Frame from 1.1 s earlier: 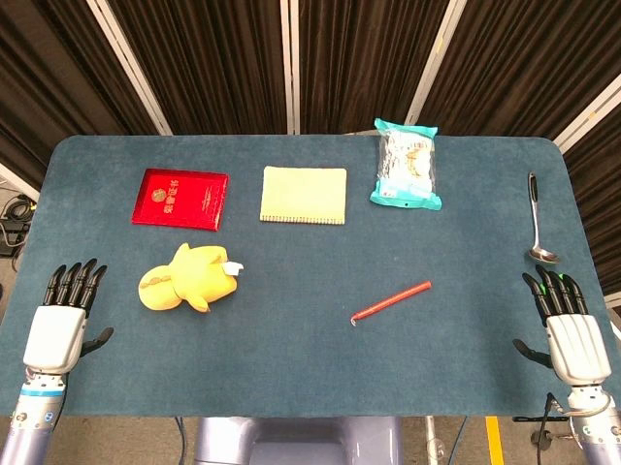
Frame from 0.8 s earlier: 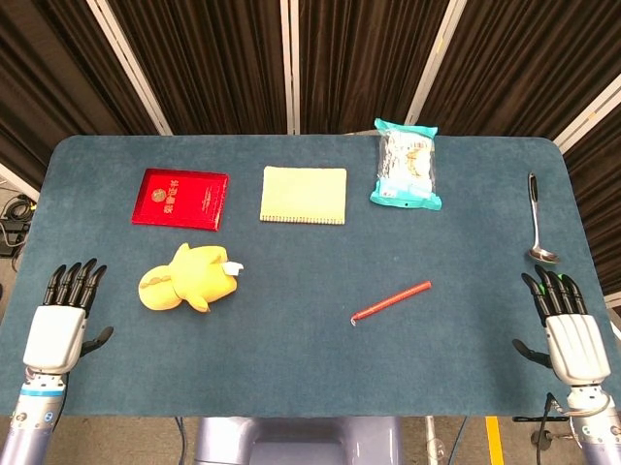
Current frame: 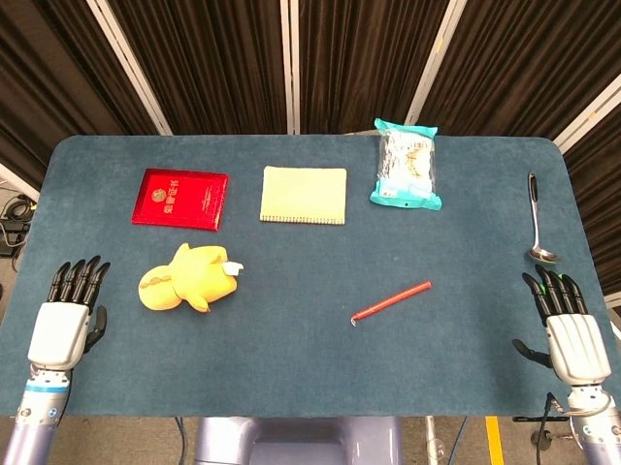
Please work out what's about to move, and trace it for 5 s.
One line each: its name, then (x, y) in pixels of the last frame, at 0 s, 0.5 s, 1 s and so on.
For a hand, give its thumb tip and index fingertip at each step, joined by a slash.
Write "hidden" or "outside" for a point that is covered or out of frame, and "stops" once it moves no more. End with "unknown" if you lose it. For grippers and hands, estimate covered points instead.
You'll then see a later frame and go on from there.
left robot hand: (102, 307)/(109, 264) (131, 286)/(144, 242) (178, 290)/(188, 249) (199, 290)/(212, 249) (222, 294)/(237, 253) (203, 288)/(217, 247) (190, 292)/(200, 252) (167, 294)/(178, 253) (182, 292)/(193, 252) (214, 293)/(230, 252) (178, 298)/(193, 259)

